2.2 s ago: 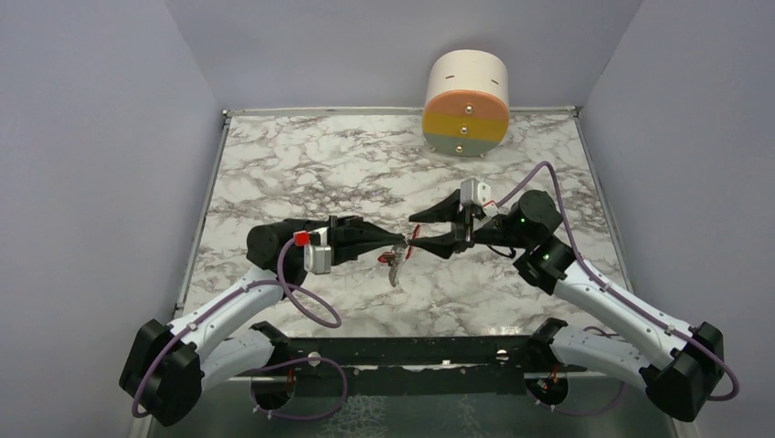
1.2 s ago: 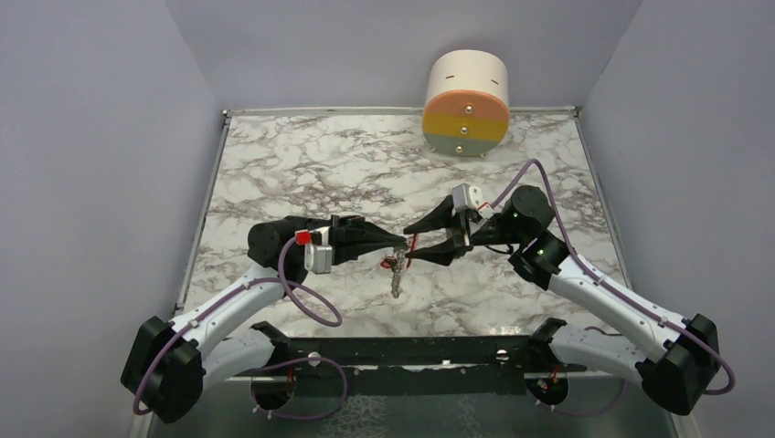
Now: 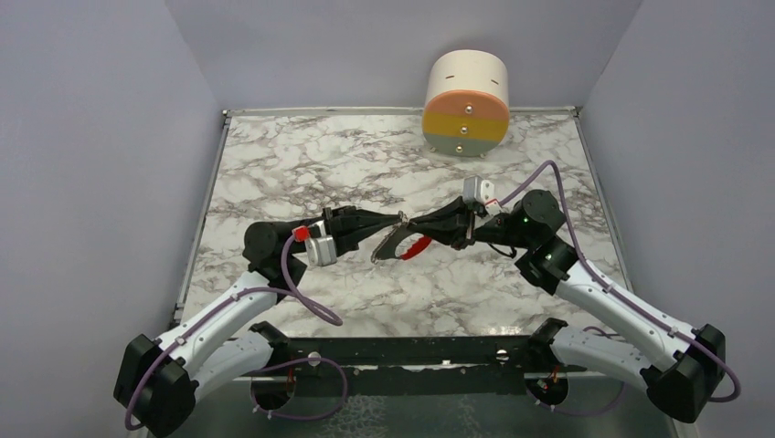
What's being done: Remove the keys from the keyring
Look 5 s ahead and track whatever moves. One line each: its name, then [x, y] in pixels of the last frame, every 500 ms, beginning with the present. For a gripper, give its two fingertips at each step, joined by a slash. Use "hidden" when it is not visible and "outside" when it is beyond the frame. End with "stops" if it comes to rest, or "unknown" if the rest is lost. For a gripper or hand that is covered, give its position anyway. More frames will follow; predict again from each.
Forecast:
metal keyring with red handle and keys: [402, 242] [406, 236] [413, 236] [415, 234] [415, 233] [415, 234] [415, 236] [417, 234] [417, 240] [417, 240] [420, 231]
robot's left gripper: [401, 216]/[401, 217] [401, 211]/[401, 212] [399, 206]/[399, 206] [399, 202]/[399, 202] [400, 201]/[400, 201] [403, 198]/[403, 198] [407, 199]/[407, 199] [407, 198]/[407, 199] [390, 188]/[390, 188] [389, 187]/[390, 187] [398, 207]/[399, 210]
robot's right gripper: [409, 223]/[410, 220] [415, 217]/[416, 214] [419, 217]/[420, 215] [422, 216]/[422, 214] [422, 217]/[422, 215] [421, 220]/[421, 218] [420, 223]/[421, 221] [423, 220]/[423, 218] [419, 222]/[419, 220] [419, 221]/[420, 219] [425, 218]/[426, 216]

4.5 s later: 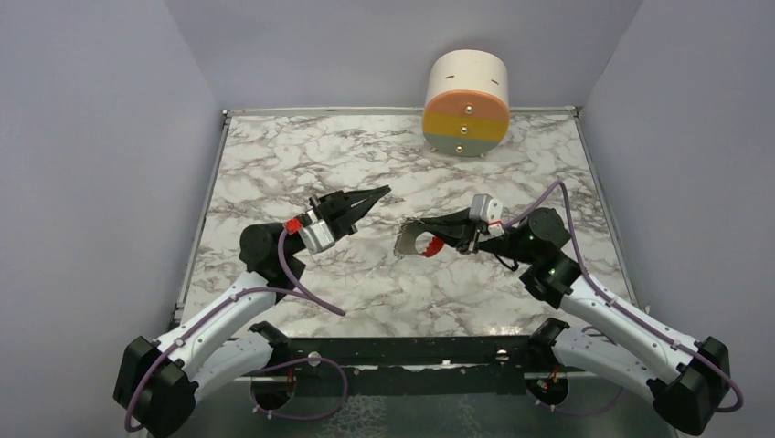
metal keyring with red handle and keys: [417, 240] [420, 231] [423, 225] [424, 227] [427, 227] [423, 237] [414, 235] [404, 250] [392, 279] [389, 276] [390, 270]
robot's left gripper: [390, 187]/[390, 187] [398, 208]/[399, 210] [405, 219]/[407, 225] [414, 217]/[414, 221] [420, 215]/[420, 217] [423, 222]/[423, 227] [417, 228]/[417, 230] [405, 245]/[404, 247] [386, 284]/[385, 286] [383, 270]/[382, 272] [386, 267]/[385, 269]
robot's right gripper: [419, 221]/[420, 219] [425, 218]/[426, 216] [429, 210]/[430, 208] [428, 213]/[429, 211] [431, 210]/[431, 208] [424, 218]/[425, 216] [421, 223]/[422, 219] [418, 238]/[420, 228] [432, 203]/[435, 196] [419, 249]/[419, 242] [413, 264]/[412, 258]

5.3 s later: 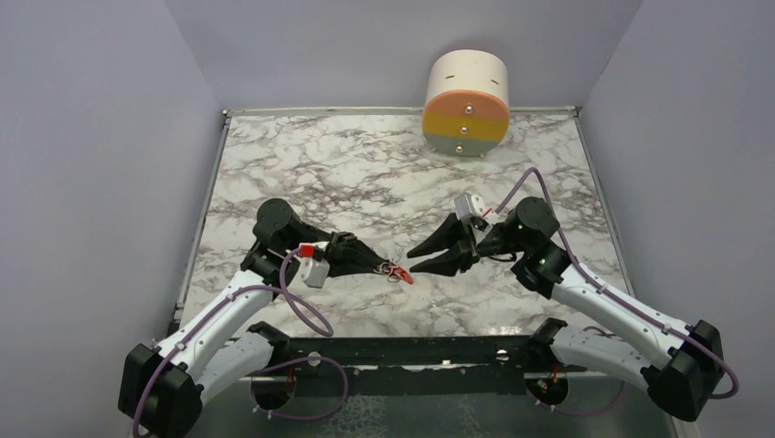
metal keyring with red handle and keys: [394, 272] [395, 269] [395, 266] [397, 265] [398, 266] [399, 267] [401, 264] [404, 259] [405, 252] [404, 249] [404, 237]
robot's left gripper: [390, 270]/[390, 271] [394, 263]/[394, 265] [394, 265]/[394, 266] [393, 265]/[393, 267] [393, 267]/[392, 268] [394, 266]/[393, 267] [397, 262]/[397, 264] [399, 257]/[399, 259] [403, 248]/[403, 250] [399, 252]/[399, 253] [397, 233]/[397, 235]
robot's right gripper: [409, 266]/[407, 255] [403, 271]/[400, 257] [402, 271]/[398, 256] [404, 268]/[401, 253] [405, 262]/[404, 247] [402, 262]/[401, 249] [400, 259]/[399, 254] [407, 254]/[407, 252] [417, 246]/[417, 244] [416, 244]/[417, 242] [413, 226]/[414, 224]

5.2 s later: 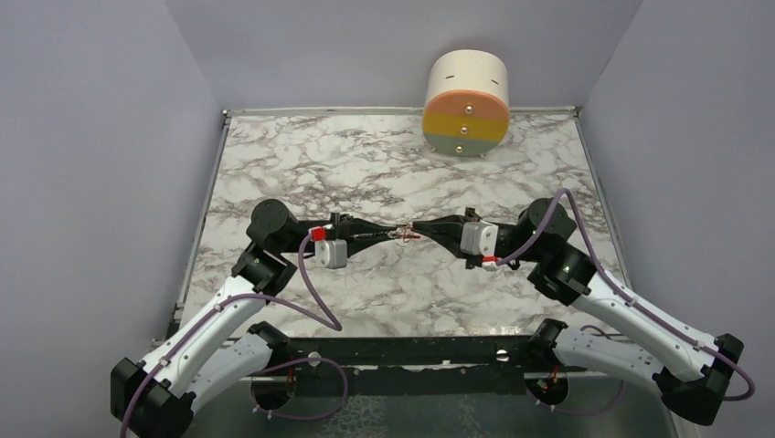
metal keyring with red handle and keys: [404, 232] [415, 225] [425, 218] [423, 220] [425, 221] [427, 225] [424, 221] [415, 215] [420, 221] [423, 220] [417, 214]
robot's left gripper: [397, 233]/[397, 235] [399, 206]/[400, 250] [400, 189]/[403, 199] [418, 183]/[419, 185] [415, 179]/[419, 187] [407, 191]/[411, 199] [411, 193]/[413, 198] [404, 187]/[405, 190] [410, 190]/[411, 193] [415, 194]/[420, 207] [417, 197]/[420, 204]
robot's right gripper: [414, 222]/[414, 220] [426, 194]/[426, 192] stops

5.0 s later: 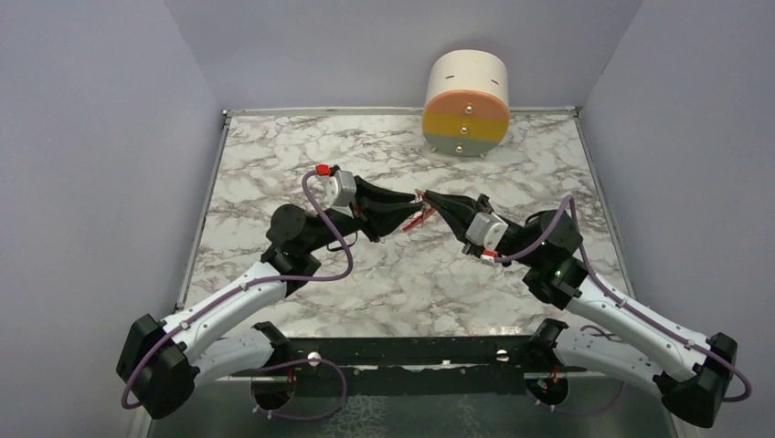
robot's left gripper: [417, 197]/[420, 204] [422, 198]/[425, 204] [422, 195]/[423, 197] [420, 193]/[424, 200] [422, 198]/[423, 200] [418, 200]/[419, 202] [422, 203]/[423, 206] [424, 204]/[425, 207] [425, 206]/[426, 208] [426, 201]/[427, 204] [433, 213]/[437, 225]

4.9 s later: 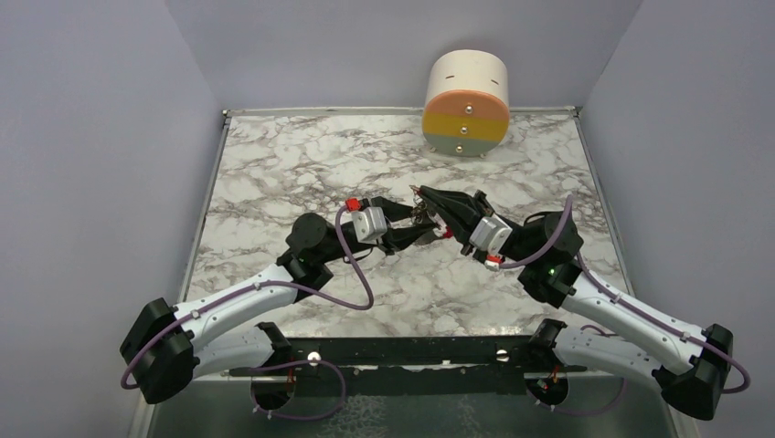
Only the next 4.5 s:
metal keyring with red handle and keys: [429, 223] [423, 218] [419, 202] [418, 196] [418, 194] [417, 193] [416, 193] [413, 193] [408, 189] [404, 187]
robot's left gripper: [433, 212]/[437, 224] [429, 212]/[430, 215] [419, 197]/[421, 200] [415, 193]/[417, 195] [414, 191]/[417, 193] [413, 191]/[416, 193] [412, 192]/[414, 194] [409, 190]/[411, 193] [404, 188]/[406, 190] [399, 184]/[401, 186]
robot's right gripper: [420, 188]/[421, 186] [422, 189]/[423, 187] [426, 192]/[427, 190] [425, 195]/[426, 193] [420, 200]/[420, 198] [413, 202]/[414, 200] [409, 203]/[410, 202] [412, 206]/[412, 204] [405, 211]/[407, 204] [409, 223]/[413, 207]

